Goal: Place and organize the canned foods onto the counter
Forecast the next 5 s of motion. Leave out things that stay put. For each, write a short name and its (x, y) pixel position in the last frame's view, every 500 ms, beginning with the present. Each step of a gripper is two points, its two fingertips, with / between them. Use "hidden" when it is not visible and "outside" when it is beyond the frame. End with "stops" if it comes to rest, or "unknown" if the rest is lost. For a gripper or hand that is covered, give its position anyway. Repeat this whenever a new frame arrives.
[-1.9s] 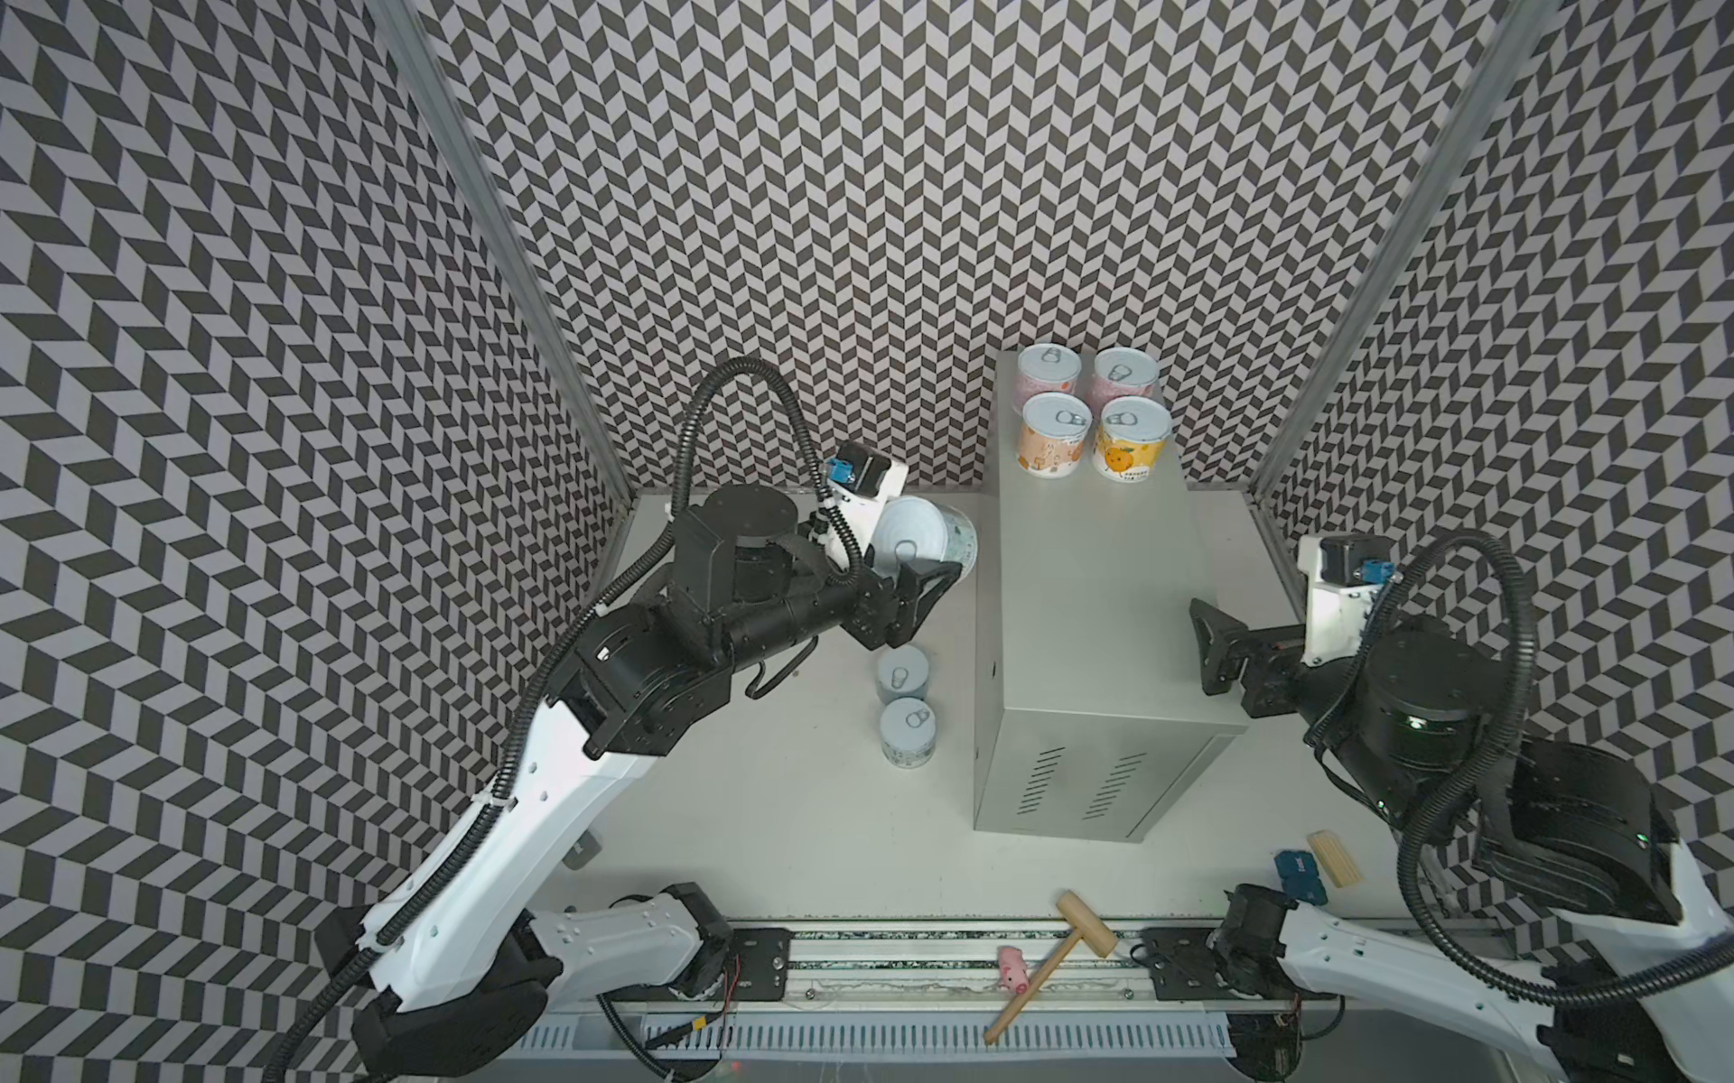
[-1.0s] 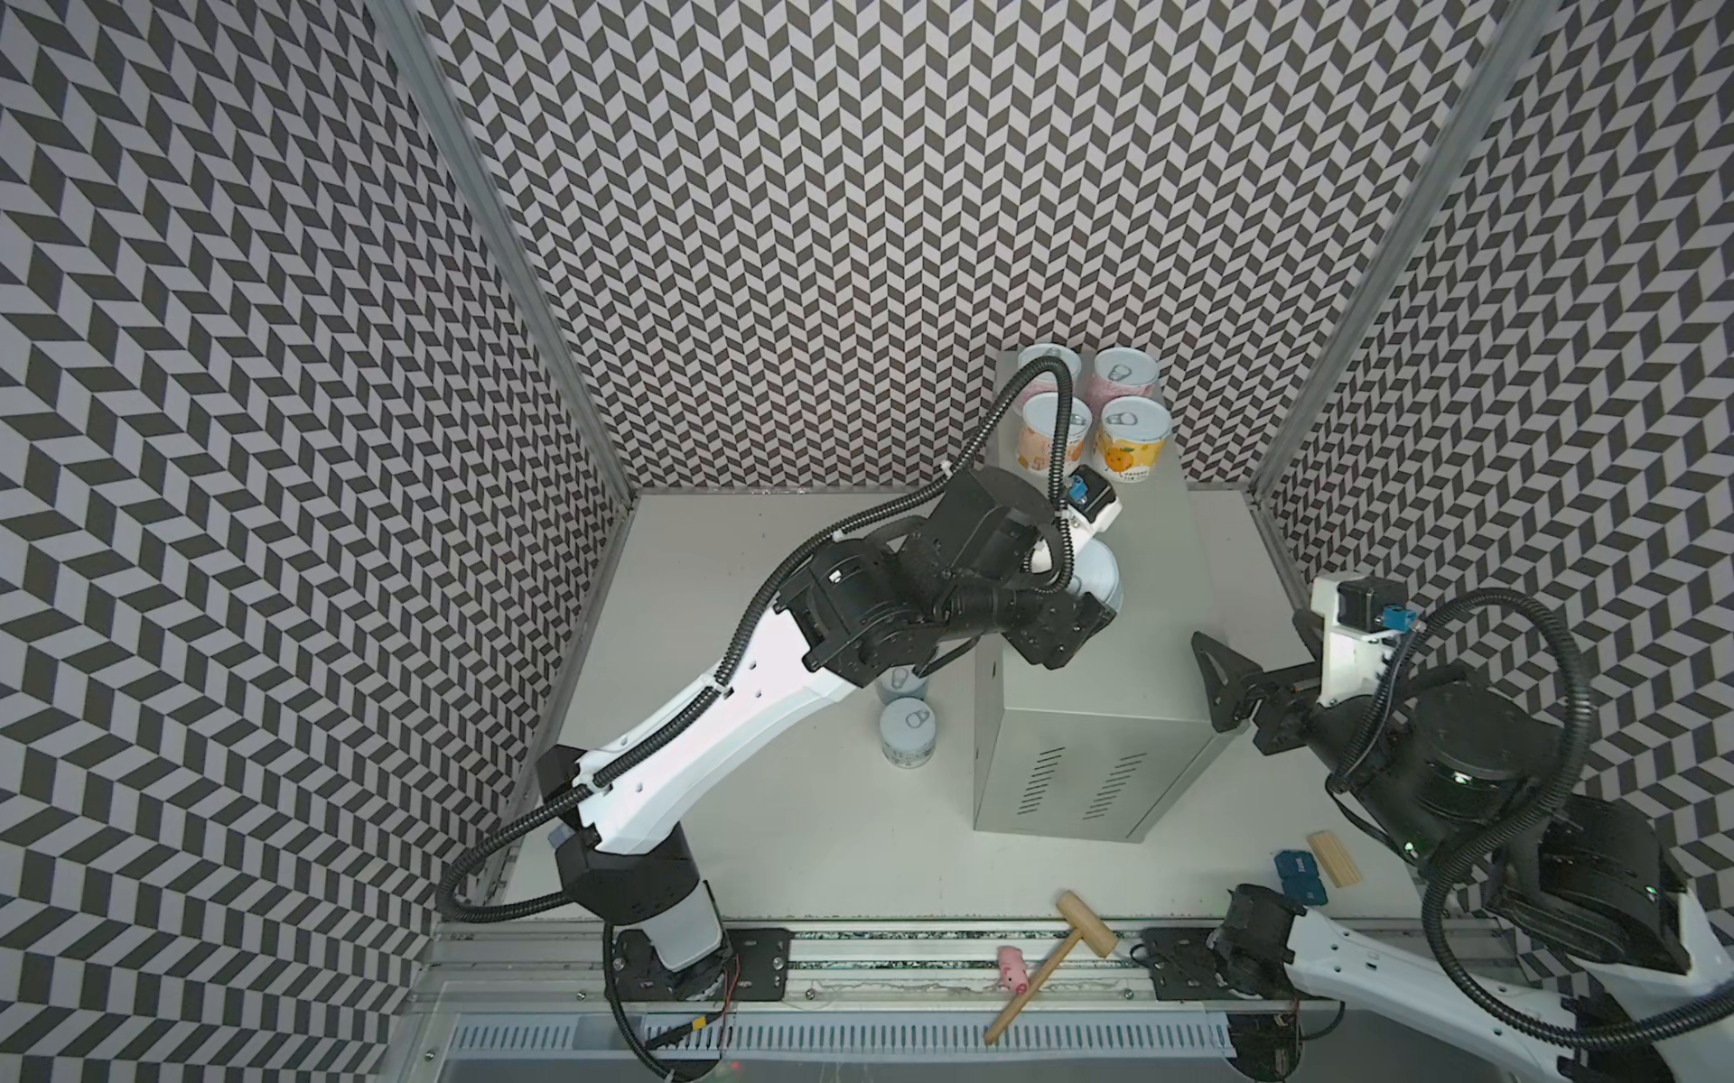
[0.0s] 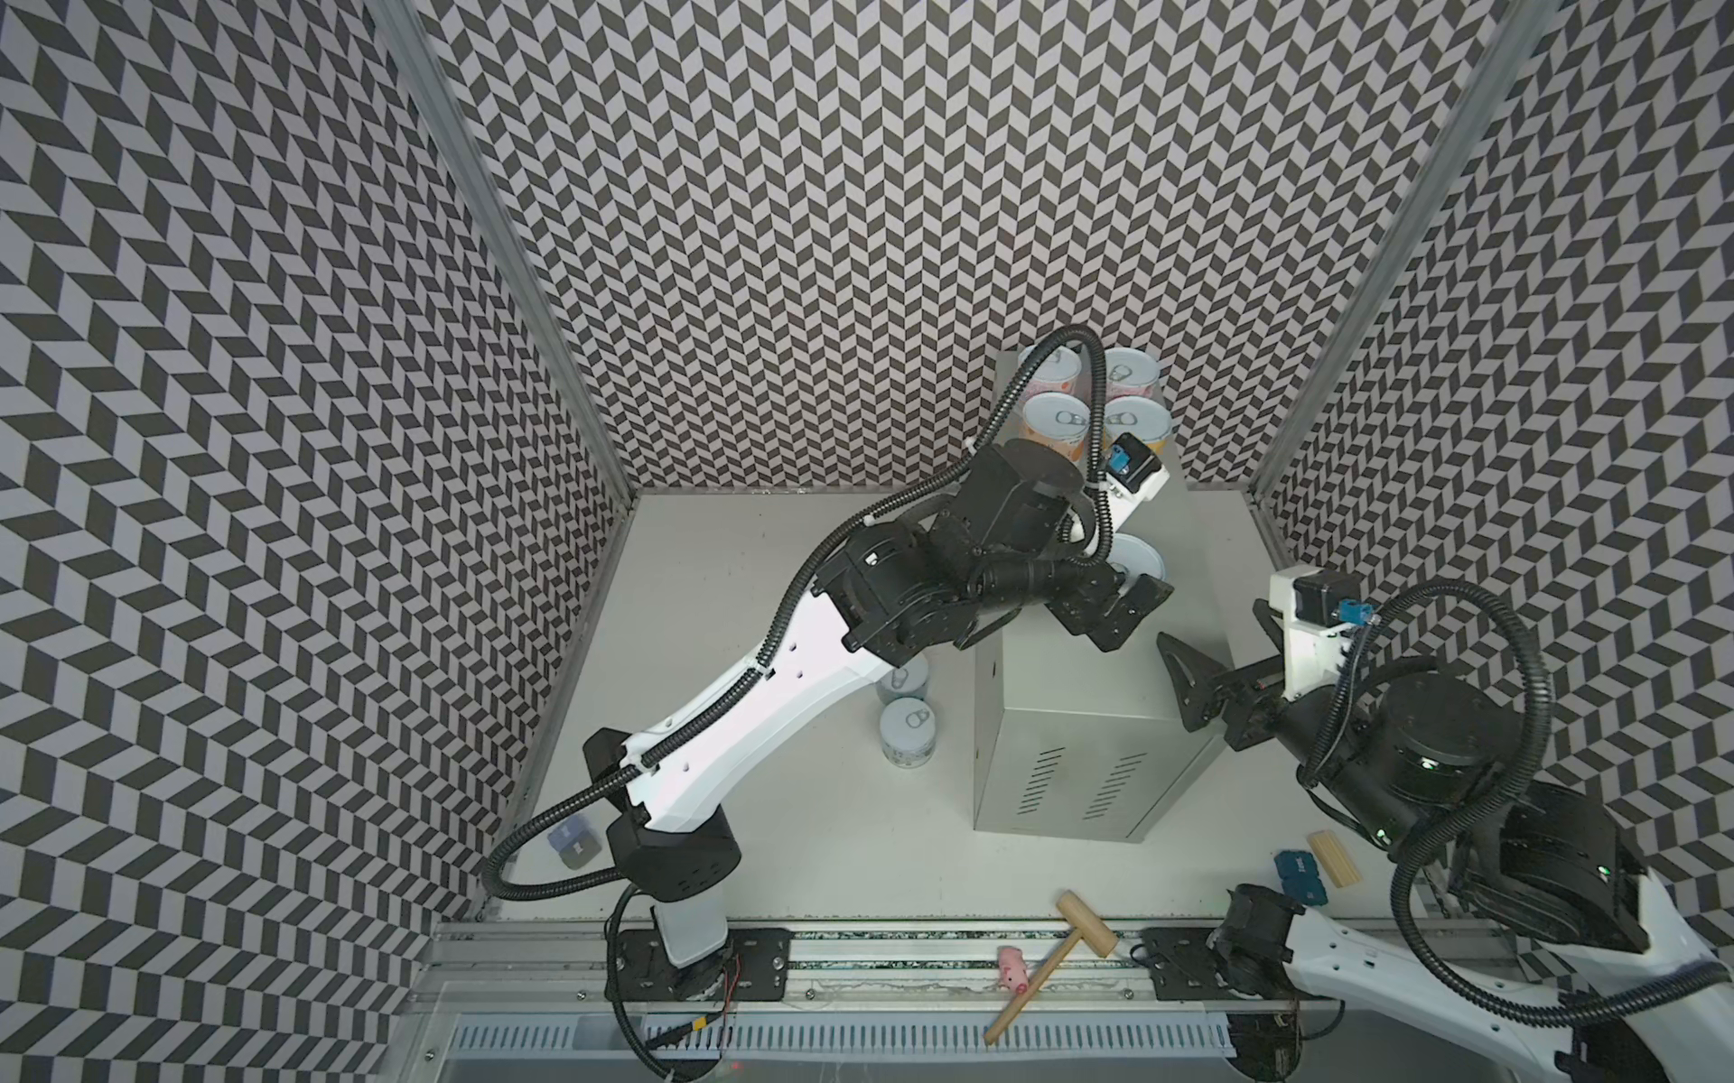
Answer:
light teal can: (1124, 577) (1117, 578) (1114, 577) (1128, 552) (1143, 526) (1154, 507) (1156, 510) (1155, 508) (1152, 503) stops
robot's left gripper: (1093, 521)/(1166, 591) (955, 519)/(1032, 586) (887, 554)/(962, 616) (882, 552)/(955, 613) (887, 544)/(958, 602) (903, 544)/(971, 600) (915, 549)/(981, 604) (931, 558)/(991, 618) (970, 560)/(1024, 626) stops
robot's right gripper: (1160, 635)/(1248, 604) (1101, 630)/(1182, 596) (1069, 593)/(1147, 573) (1067, 568)/(1133, 554) (1135, 530)/(1195, 526) (1113, 503)/(1175, 492) (1124, 528)/(1202, 513) (1127, 526)/(1191, 511) (1118, 516)/(1177, 502) (1120, 508)/(1178, 494) (1105, 509)/(1184, 488)

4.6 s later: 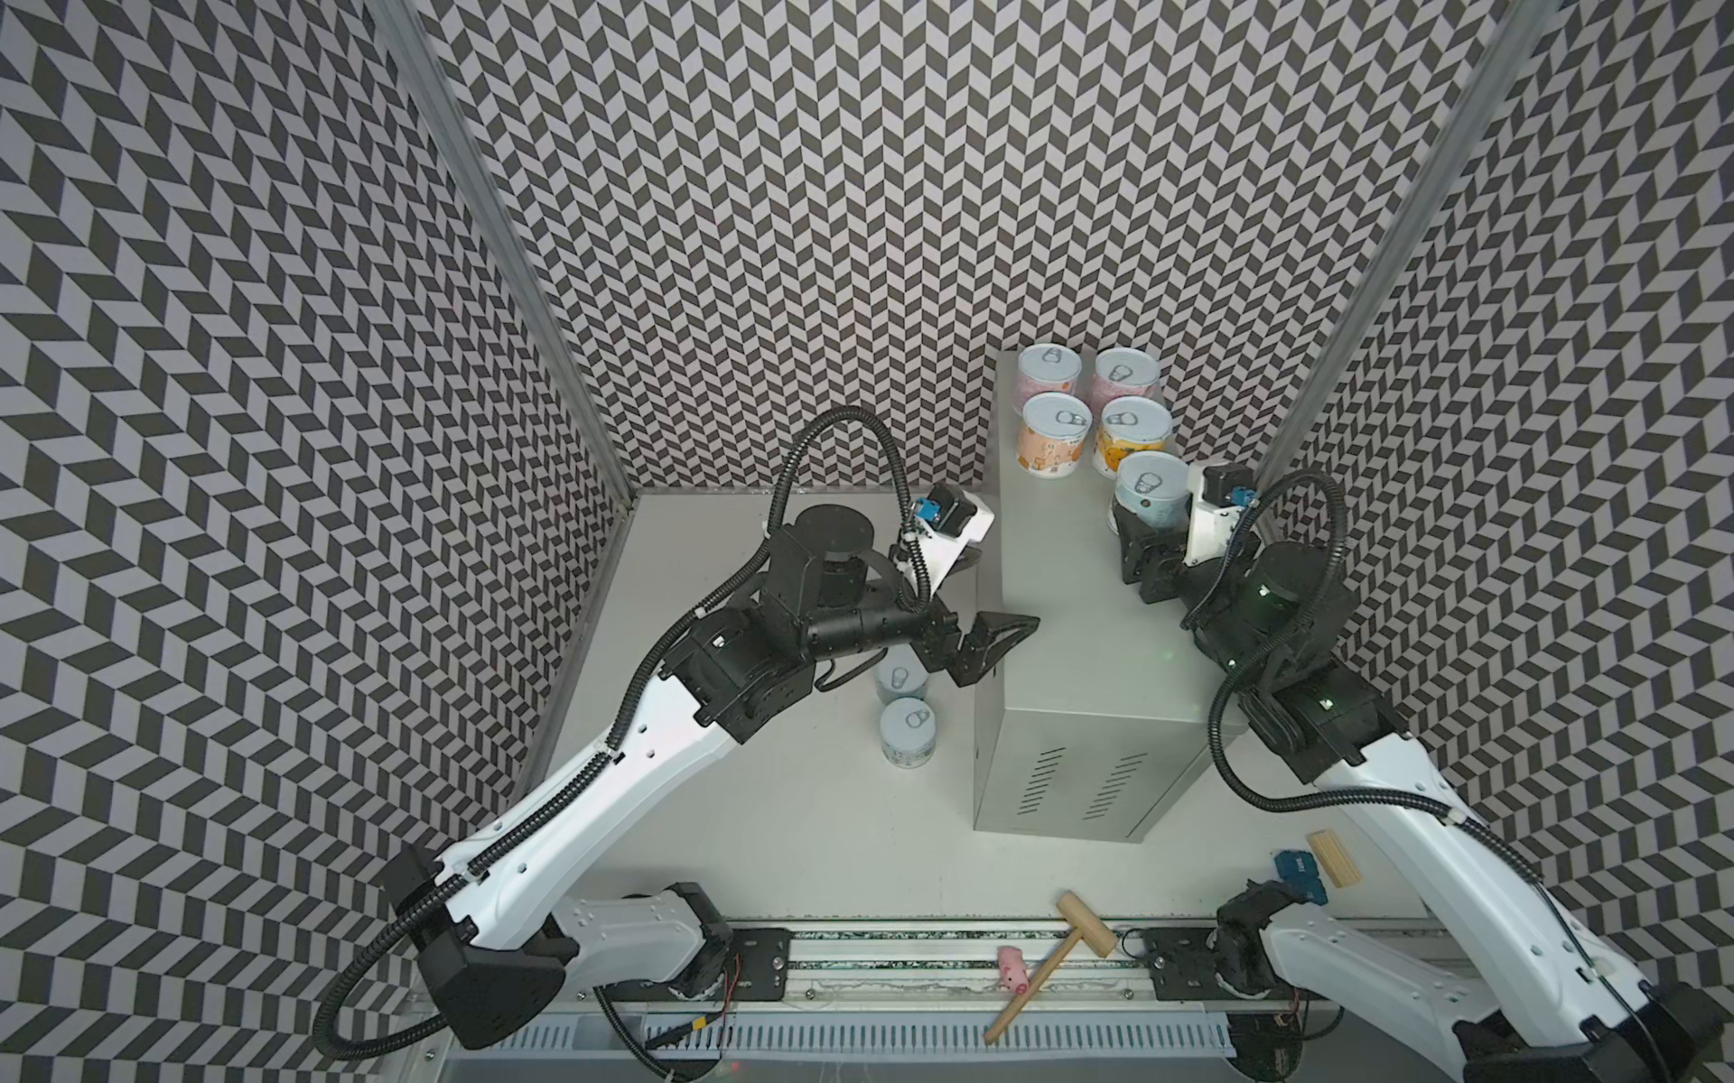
robot's left gripper: (983, 558)/(1037, 624) (982, 557)/(1036, 623) (980, 562)/(1034, 636) (984, 567)/(1038, 642) (984, 566)/(1039, 642) (984, 566)/(1039, 641) (988, 568)/(1042, 642) (988, 568)/(1042, 642) (988, 568)/(1042, 642) (987, 567)/(1042, 641) (996, 517)/(1066, 570)
robot's right gripper: (1121, 507)/(1180, 493) (1107, 514)/(1186, 493) (1225, 429)/(1314, 429) (1207, 487)/(1279, 495) (1185, 495)/(1251, 499) (1182, 495)/(1247, 498) (1182, 495)/(1247, 497) (1179, 500)/(1244, 502) (1173, 504)/(1237, 505) (1173, 503)/(1240, 504) (1206, 488)/(1281, 492)

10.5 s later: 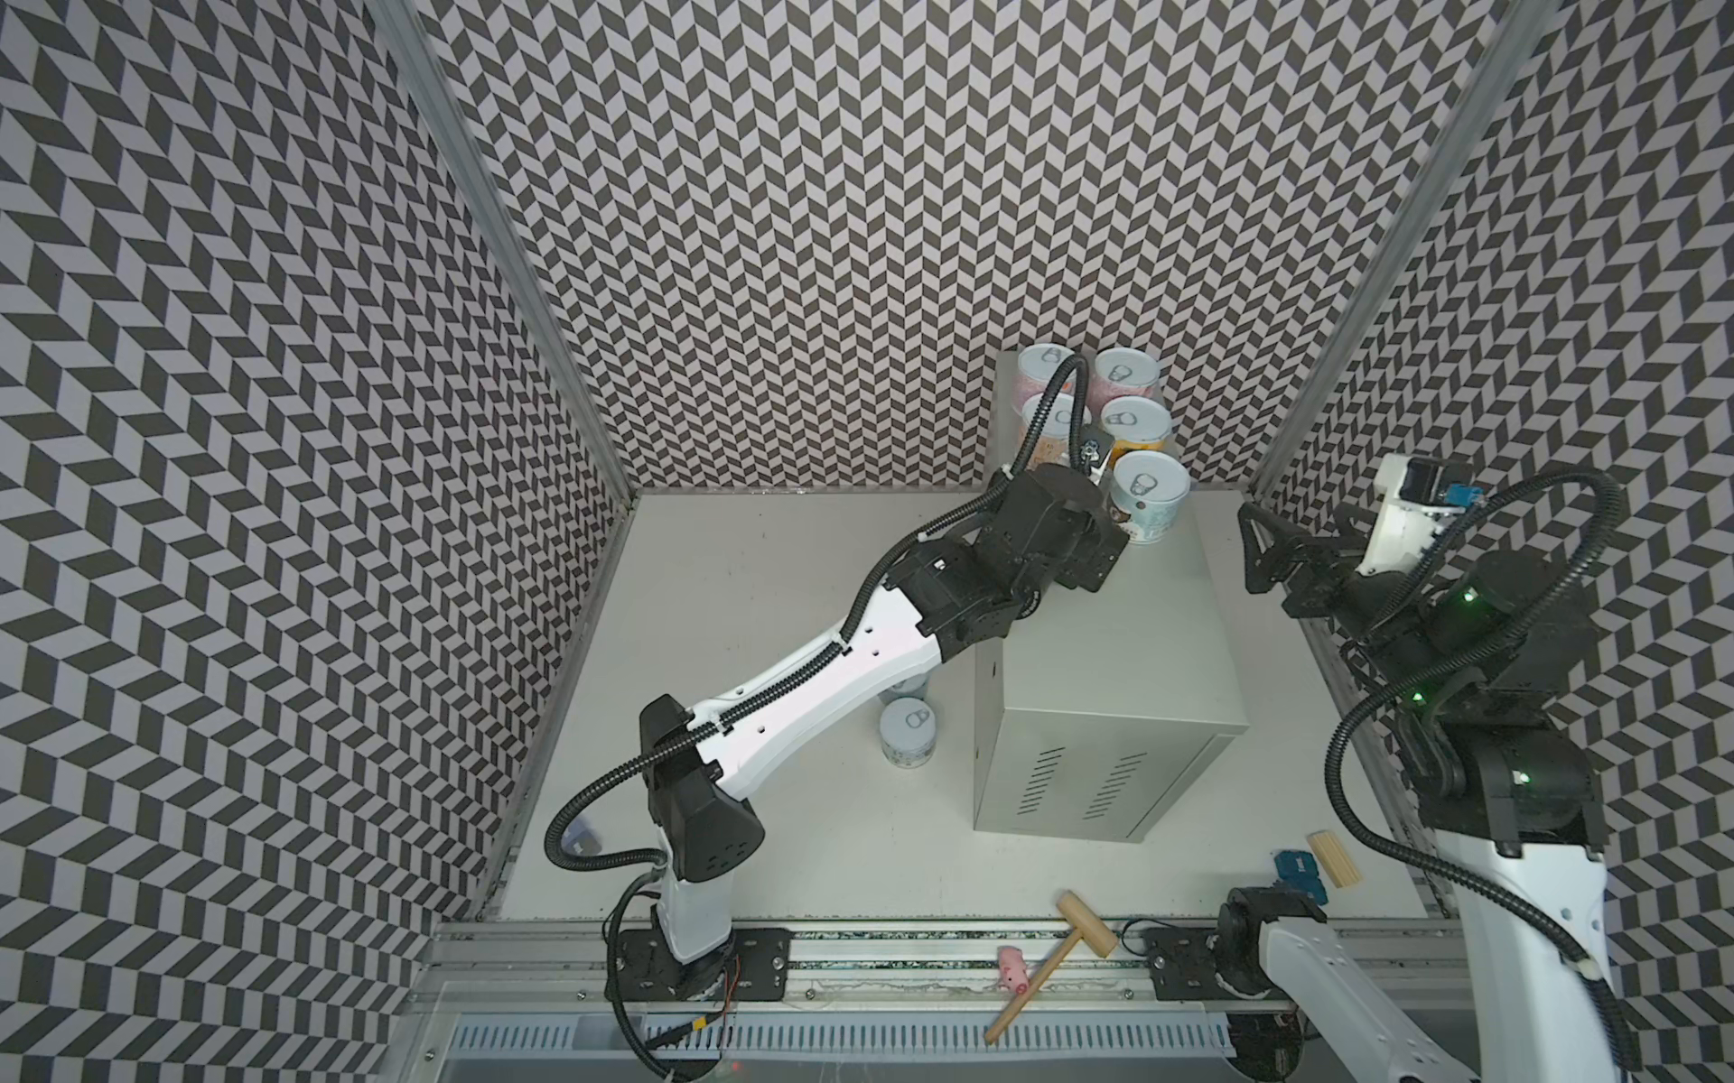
pale blue and white can: (908, 731) (908, 731) (908, 731) hidden hidden hidden hidden hidden (924, 582) (987, 564) (1035, 551)
robot's left gripper: (1027, 482)/(1107, 525) (1025, 482)/(1105, 523) (903, 483)/(995, 514) (848, 615)/(925, 633) (863, 713)/(933, 729) (873, 727)/(939, 744) (882, 718)/(932, 733) (875, 676)/(927, 693) (891, 565)/(947, 598) (962, 541)/(1015, 584) (1015, 517)/(1073, 565)
robot's right gripper: (1244, 508)/(1331, 505) (1243, 508)/(1330, 505) (1207, 516)/(1285, 500) (1075, 561)/(1136, 511) (956, 678)/(1010, 601) (971, 697)/(1030, 619) (985, 678)/(1051, 603) (1022, 647)/(1099, 582) (1142, 625)/(1235, 583) (1180, 630)/(1276, 597) (1183, 643)/(1275, 607)

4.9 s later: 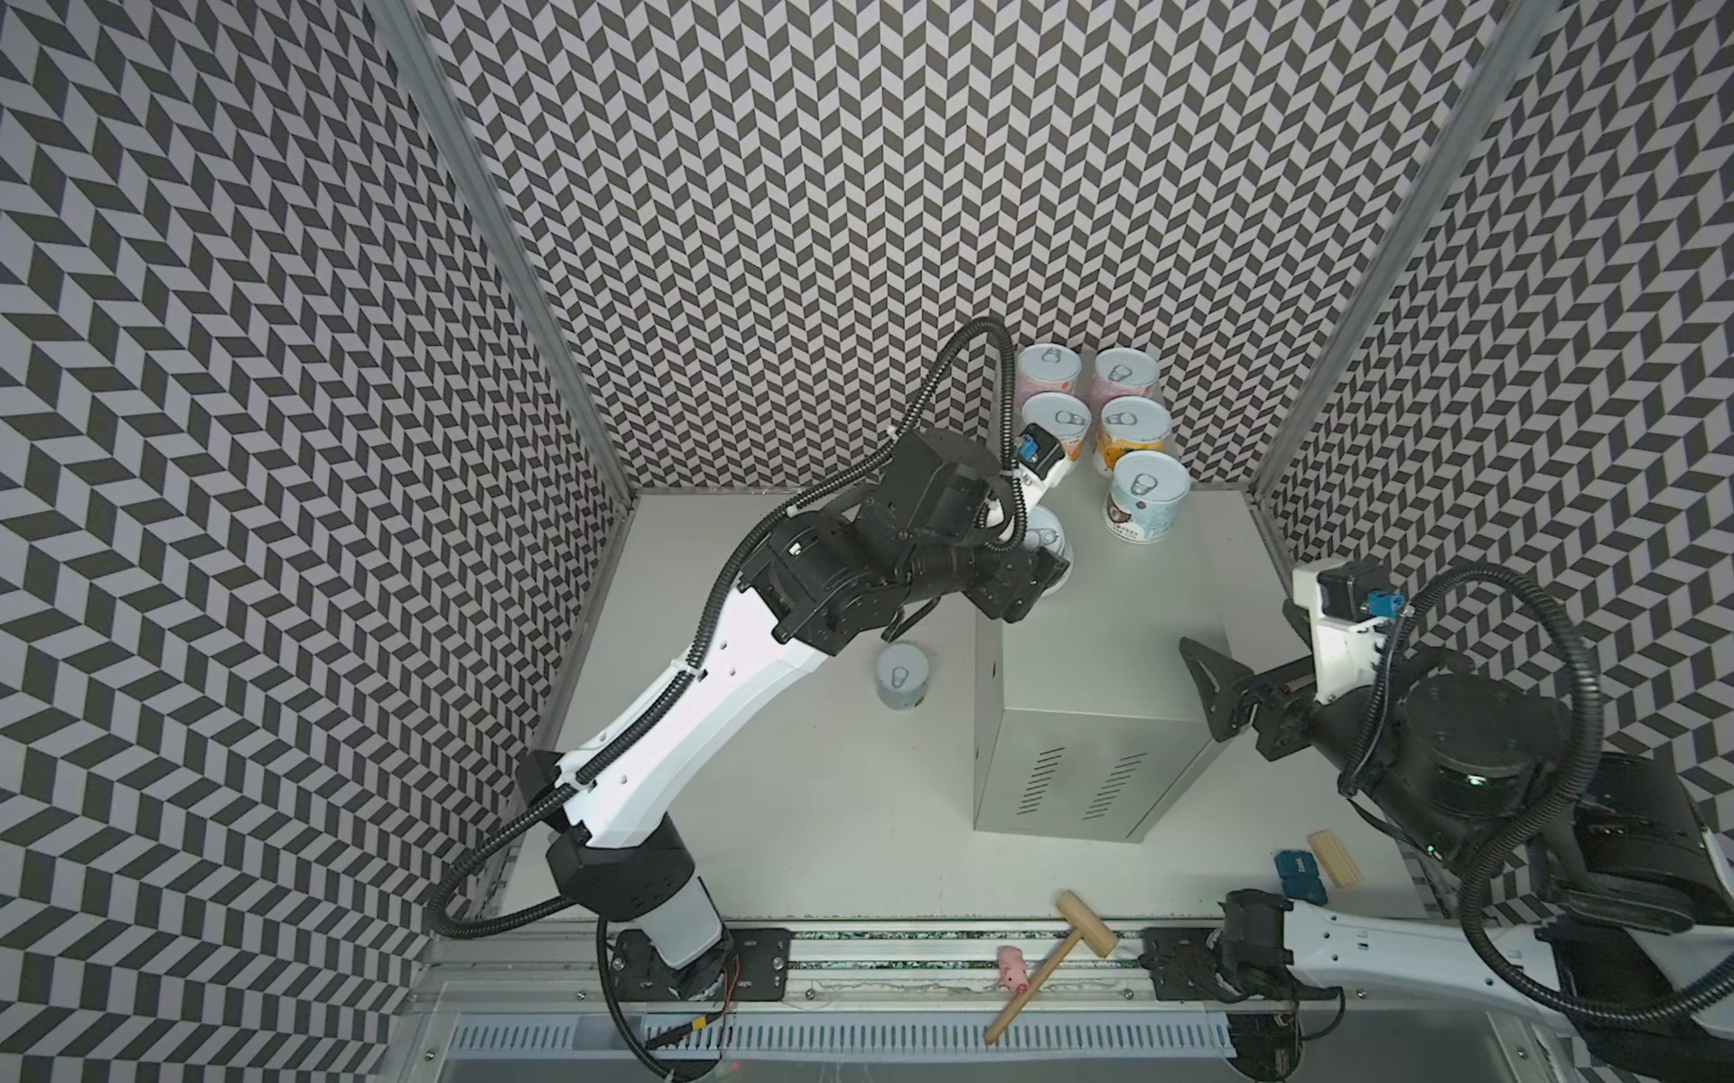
pale blue and white can: (1030, 552) (1057, 544) (1051, 541) (1051, 541) (1051, 541) (1057, 536) (1066, 523) (1072, 507) (1070, 498) stops
robot's left gripper: (1007, 522)/(1060, 567) (1024, 517)/(1089, 572) (970, 507)/(1044, 572) (974, 535)/(1043, 594) (1004, 529)/(1068, 580) (1023, 520)/(1078, 562) (1035, 507)/(1086, 546) (1038, 491)/(1089, 528) (1036, 481)/(1086, 516) stops
robot's right gripper: (1183, 639)/(1277, 604) (1186, 642)/(1279, 607) (1173, 621)/(1268, 592) (1126, 632)/(1216, 596) (1147, 637)/(1237, 602) (1153, 639)/(1244, 607) (1180, 635)/(1273, 610) stops

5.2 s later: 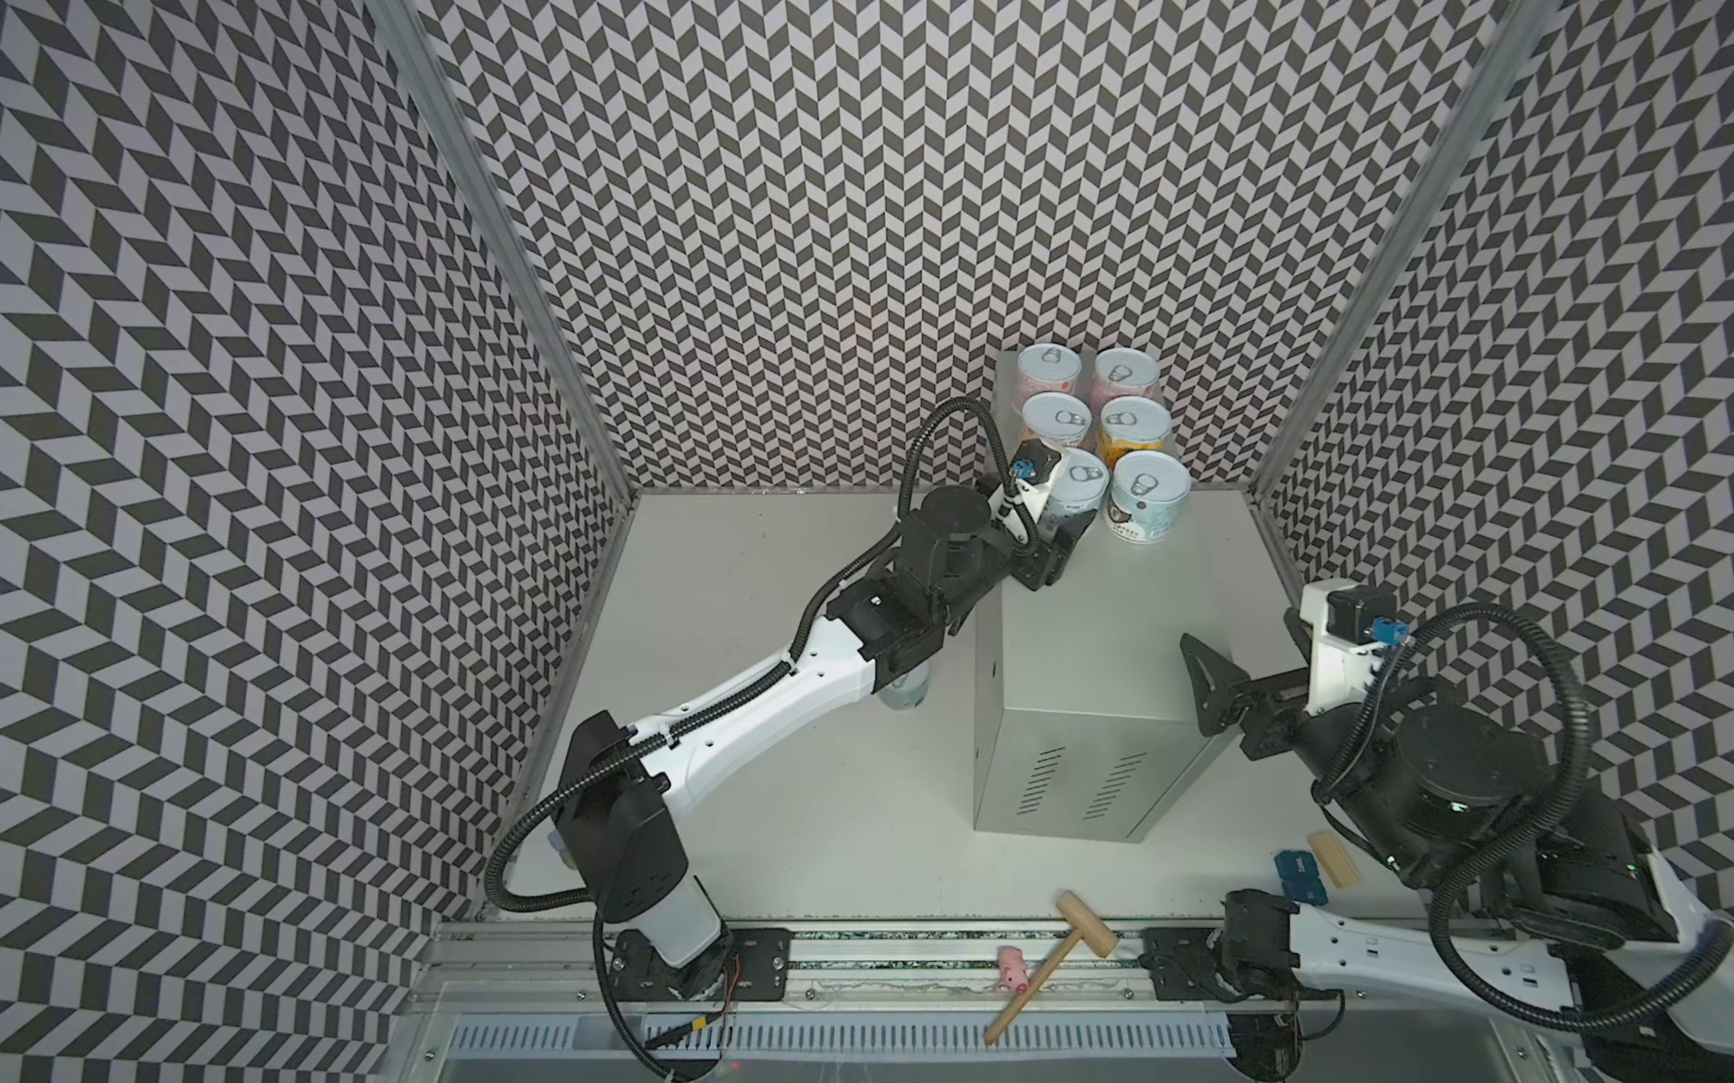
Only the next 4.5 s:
robot's left gripper: (1036, 477)/(1087, 512) (1035, 477)/(1086, 511) (1033, 477)/(1084, 512) (1030, 476)/(1083, 512) (1020, 473)/(1091, 521) (959, 512)/(1039, 559) (825, 542)/(907, 560) (851, 623)/(922, 634) (867, 671)/(932, 679) (876, 673)/(934, 681)
robot's right gripper: (1185, 636)/(1279, 612) (1183, 638)/(1277, 614) (1187, 638)/(1281, 614) (1186, 639)/(1280, 615) (1186, 639)/(1280, 615) (1179, 632)/(1273, 608) (1105, 651)/(1191, 610) (1000, 710)/(1059, 632) (1010, 735)/(1054, 642) (1019, 748)/(1060, 654)

